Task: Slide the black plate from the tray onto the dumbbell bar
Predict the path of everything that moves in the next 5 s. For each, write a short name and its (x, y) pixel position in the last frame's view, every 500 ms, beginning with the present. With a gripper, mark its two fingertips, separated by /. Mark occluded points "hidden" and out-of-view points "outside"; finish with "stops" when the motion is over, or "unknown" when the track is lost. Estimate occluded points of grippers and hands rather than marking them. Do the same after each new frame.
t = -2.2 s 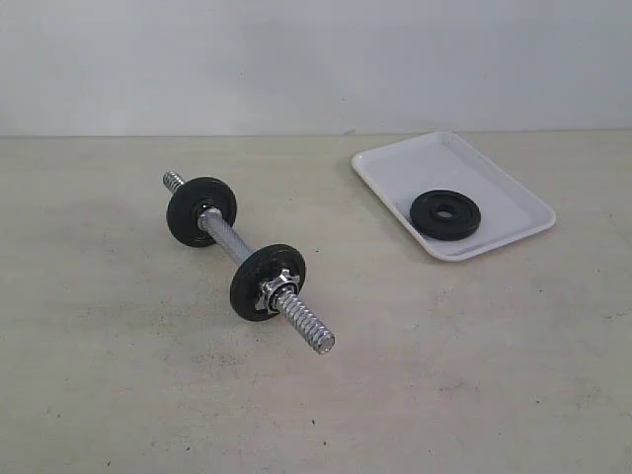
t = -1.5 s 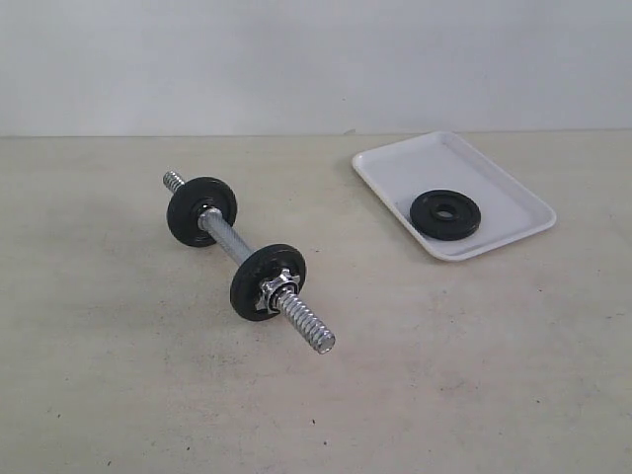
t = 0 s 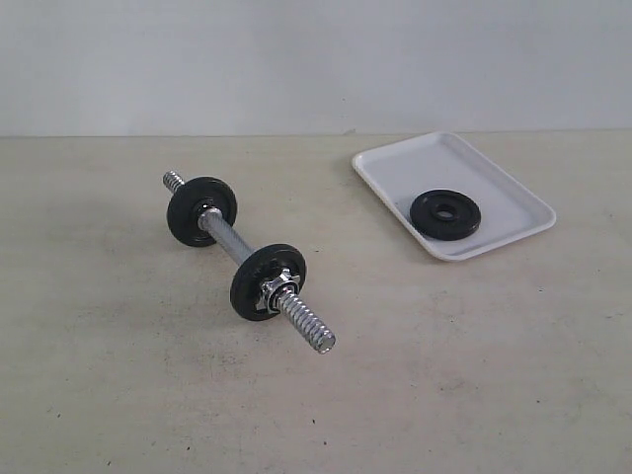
robot's left gripper: outside outside outside outside outside outside (125, 126)/(127, 129) (166, 214)/(169, 215) (164, 201)/(168, 201) (219, 162)/(221, 165) (209, 158)/(212, 160)
robot's right gripper: outside outside outside outside outside (529, 68)/(529, 68) (472, 180)/(472, 180) (454, 212)/(454, 212) (452, 217)/(452, 217) (451, 217)/(451, 217) (449, 213)/(449, 213)

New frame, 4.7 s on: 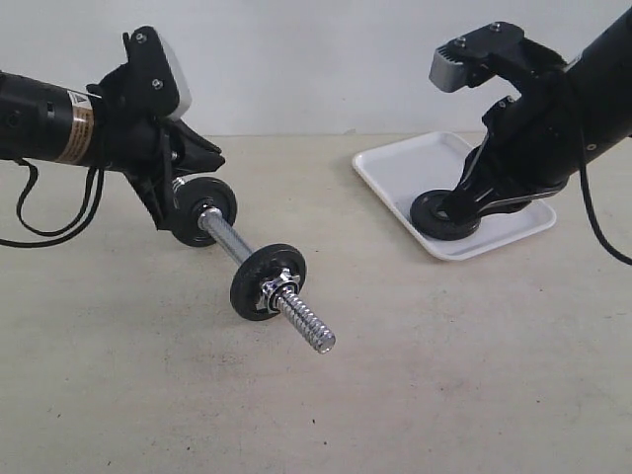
dumbbell with chrome bar and black plates: (233, 246) (233, 246) (233, 246) (233, 246) (233, 246) (233, 246) (236, 245) (244, 244) (252, 242) (249, 262) (219, 260)
robot's left gripper: (221, 162)/(222, 166) (219, 161)/(222, 161) (208, 200)/(211, 197) (228, 232)/(229, 229) (215, 240)/(218, 237) (201, 265)/(231, 219) (216, 253)/(243, 207) (238, 254)/(258, 214) (253, 246)/(265, 228) (260, 273)/(276, 263) (237, 259)/(254, 258)

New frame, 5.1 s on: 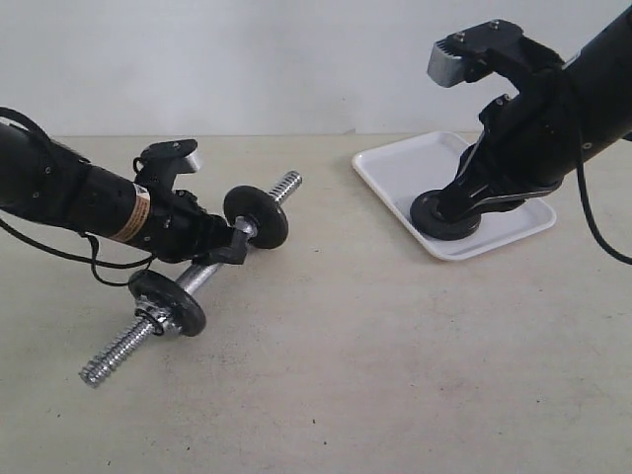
dumbbell with chrome bar and black plates: (212, 259) (204, 237) (197, 241) (188, 248) (183, 249) (182, 252) stops
robot's left gripper: (232, 252)/(248, 254) (226, 220)/(240, 231) (224, 222)/(235, 238) (213, 235)/(223, 252) (208, 234)/(220, 249) (202, 241)/(219, 247) (194, 242)/(214, 241) stops

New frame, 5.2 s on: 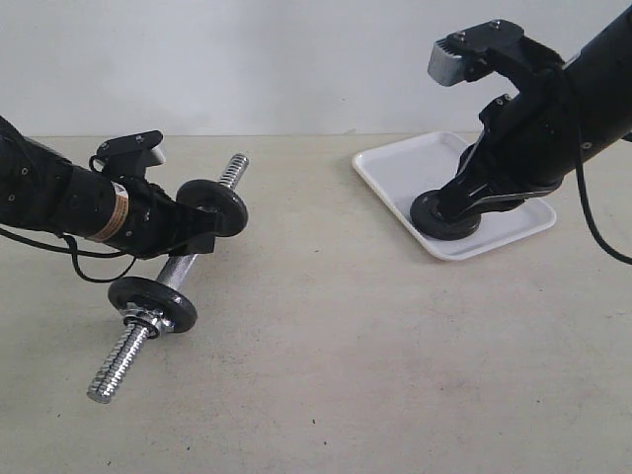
dumbbell with chrome bar and black plates: (183, 255) (204, 254) (208, 255) (203, 254) stops
robot's left gripper: (195, 243)/(215, 242) (193, 220)/(223, 218) (195, 221)/(225, 219) (200, 212)/(230, 209) (208, 175)/(238, 173) (198, 127)/(228, 134) (182, 20)/(215, 27) outside (32, 141)/(77, 150) (96, 203)/(135, 204) (130, 223)/(165, 228)

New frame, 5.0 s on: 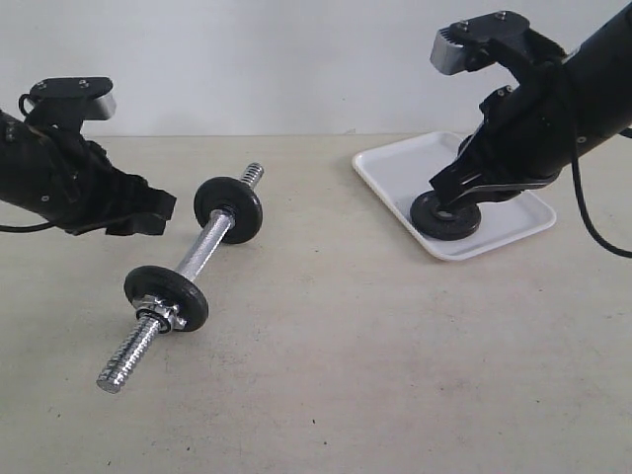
dumbbell with chrome bar and black plates: (199, 254) (199, 254) (199, 254) (199, 254) (199, 254) (198, 254) (197, 253) (197, 253) (194, 253) (193, 254) (190, 266)
robot's left gripper: (130, 223)/(165, 228) (184, 210)/(215, 218) (192, 232)/(222, 241) (192, 224)/(223, 233) (196, 230)/(225, 239) (197, 238)/(226, 248) (198, 246)/(227, 256) (198, 254)/(227, 264) (205, 257)/(222, 263) (205, 260)/(222, 266) (206, 272)/(223, 277)
robot's right gripper: (442, 203)/(442, 203) (441, 202)/(441, 202) (441, 201)/(441, 201) (441, 201)/(441, 201) (441, 201)/(441, 201) (440, 181)/(440, 181) (441, 198)/(441, 198) (441, 198)/(441, 198) (443, 188)/(443, 188) (466, 170)/(471, 165) (432, 229)/(472, 195)

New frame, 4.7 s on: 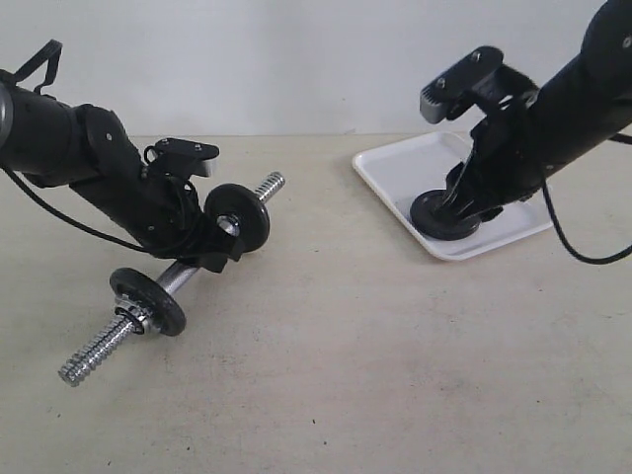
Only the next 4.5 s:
dumbbell with chrome bar and black plates: (194, 259) (187, 273) (183, 282) (183, 285) (182, 288) stops
robot's left gripper: (206, 267)/(223, 272) (202, 278)/(219, 284) (200, 284)/(217, 290) (198, 290)/(215, 296) stops
robot's right gripper: (443, 214)/(470, 190) (420, 187)/(463, 156) (435, 157)/(486, 138) (437, 228)/(495, 204) (426, 206)/(487, 179) (412, 205)/(470, 180) (396, 182)/(461, 172) (412, 214)/(477, 202) (413, 210)/(478, 207) (415, 213)/(480, 209)

